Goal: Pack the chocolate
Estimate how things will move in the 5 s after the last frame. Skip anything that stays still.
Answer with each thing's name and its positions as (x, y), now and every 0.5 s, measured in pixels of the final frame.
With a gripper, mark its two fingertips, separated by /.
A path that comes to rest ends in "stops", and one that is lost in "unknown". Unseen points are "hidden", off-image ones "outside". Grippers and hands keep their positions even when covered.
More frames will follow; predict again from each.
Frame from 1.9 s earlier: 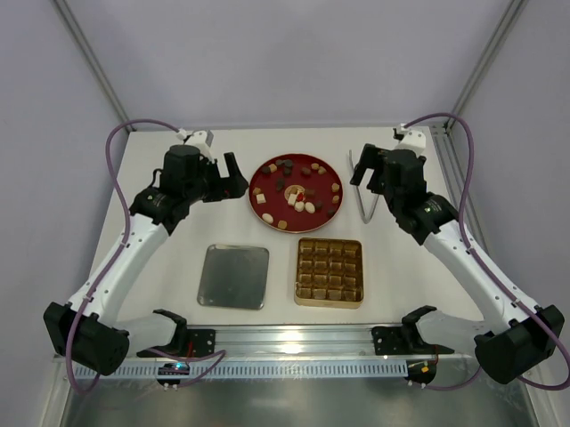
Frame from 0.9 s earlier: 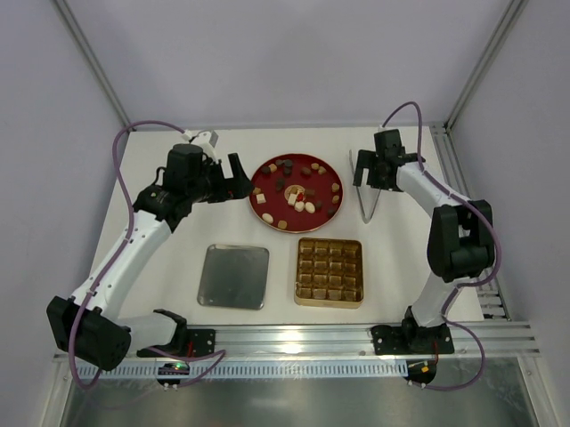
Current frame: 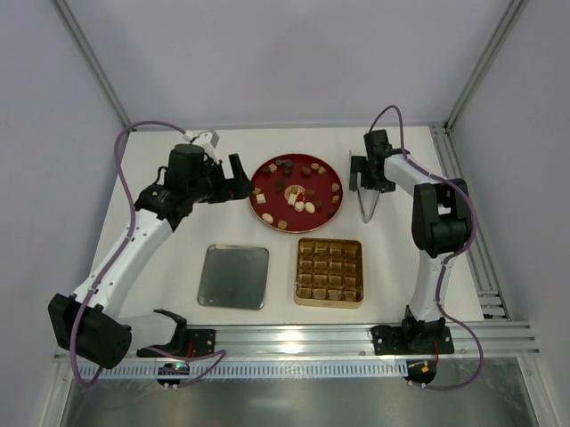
metal tongs: (366, 188) (365, 188) (364, 188) (366, 179) (370, 173) (353, 176) (328, 189) (324, 199) (322, 203) stops
robot's right gripper: (355, 191)/(381, 192) (355, 195)/(378, 196) (355, 195)/(377, 196) (360, 186)/(378, 187) (364, 179)/(380, 180) (350, 178)/(364, 178) (324, 193)/(337, 191) (320, 205)/(332, 203) (320, 212)/(331, 209) (318, 213)/(329, 211) (317, 208)/(327, 206)

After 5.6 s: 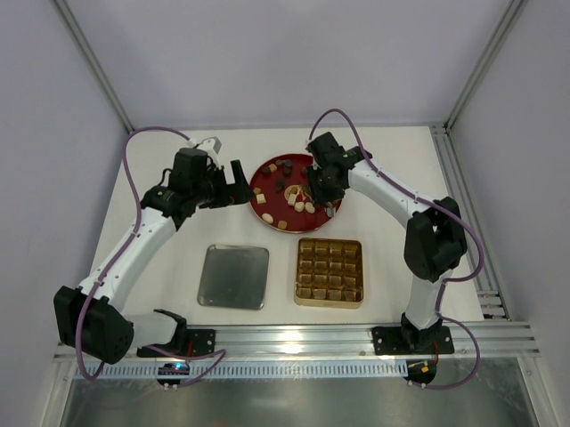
metal tongs: (317, 200) (319, 198) (321, 195) (329, 200) (341, 209) (336, 247) (337, 255) (335, 258) (334, 259) (333, 254) (332, 243)
brown rectangular chocolate: (307, 190) (308, 189) (310, 186) (313, 186) (319, 190) (310, 229) (312, 237) (310, 240) (308, 244) stops
robot's right gripper: (315, 205)/(325, 203) (317, 206)/(325, 204) (318, 199)/(325, 197) (322, 192)/(329, 191) (336, 214)/(344, 213) (334, 253)/(341, 251) (335, 262)/(342, 260) (332, 263)/(339, 261) (331, 265)/(339, 263) (329, 265)/(340, 262) (327, 256)/(339, 253)

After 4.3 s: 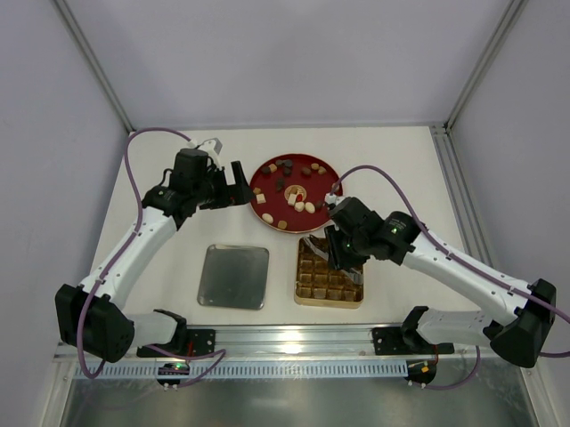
metal tongs: (334, 258) (333, 247) (331, 236) (337, 220) (337, 213) (336, 212) (335, 212) (334, 212) (334, 212) (336, 209) (337, 206)
robot's right gripper: (330, 265)/(339, 263) (329, 264)/(339, 261) (328, 242)/(340, 239) (337, 221)/(348, 219) (334, 218)/(345, 216) (332, 217)/(343, 215) (332, 217)/(343, 215) (332, 217)/(342, 215) (330, 219)/(340, 217) (332, 219)/(339, 217) (334, 212)/(341, 210)

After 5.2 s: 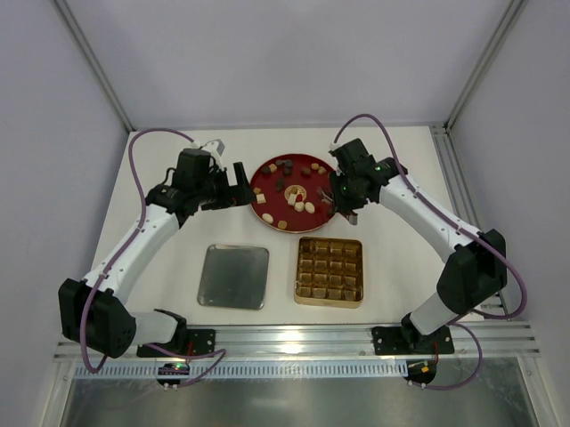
metal tongs: (338, 206) (345, 220) (346, 243) (348, 257) (349, 257) (347, 255) (341, 241) (333, 218) (329, 213) stops
small dark chocolate: (322, 193) (323, 202) (321, 224) (325, 238) (325, 239) (323, 245) stops
robot's right gripper: (335, 210)/(342, 209) (345, 217)/(353, 216) (345, 251)/(352, 250) (346, 263)/(353, 262) (346, 262)/(354, 261) (344, 263)/(354, 261) (336, 244)/(347, 242) (330, 220)/(341, 217) (325, 220)/(335, 216) stops

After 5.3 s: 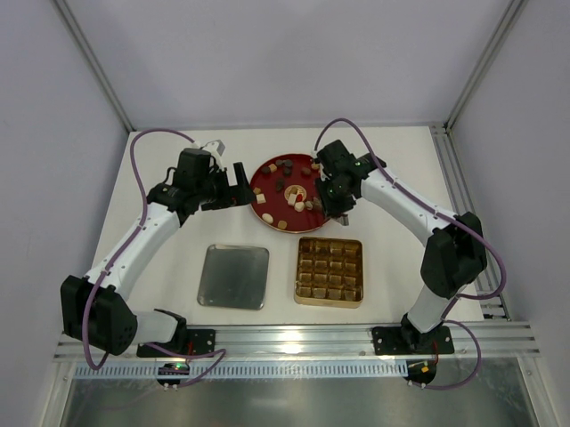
metal tongs: (327, 211) (329, 209) (336, 208) (348, 223) (357, 247) (362, 259) (362, 260) (361, 261) (353, 230) (346, 209) (345, 207)
white oval chocolate: (310, 206) (312, 203) (316, 198) (324, 209) (334, 231) (339, 243) (339, 244) (336, 250) stops
robot's right gripper: (326, 217)/(334, 214) (328, 215)/(335, 213) (333, 211)/(340, 209) (347, 229)/(355, 227) (357, 257)/(365, 255) (359, 266)/(368, 264) (358, 266)/(369, 264) (357, 267)/(369, 264) (349, 238)/(362, 236) (340, 213)/(351, 211) (340, 212)/(350, 210)

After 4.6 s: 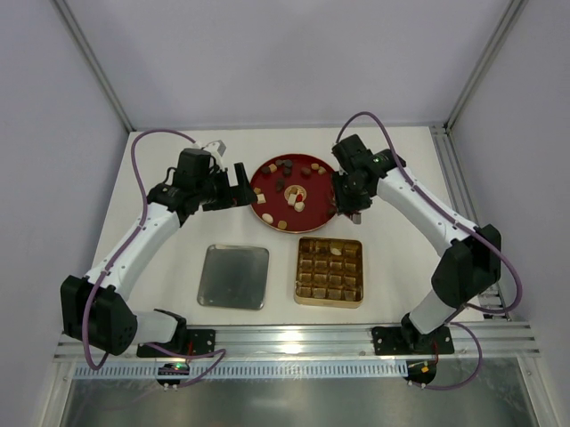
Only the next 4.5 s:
metal tongs: (345, 206) (345, 208) (345, 209) (345, 210) (341, 212) (337, 212) stops
robot's right gripper: (340, 213)/(351, 211) (340, 212)/(349, 211) (339, 216)/(350, 214) (340, 218)/(351, 216) (339, 223)/(350, 220) (331, 219)/(341, 216) stops

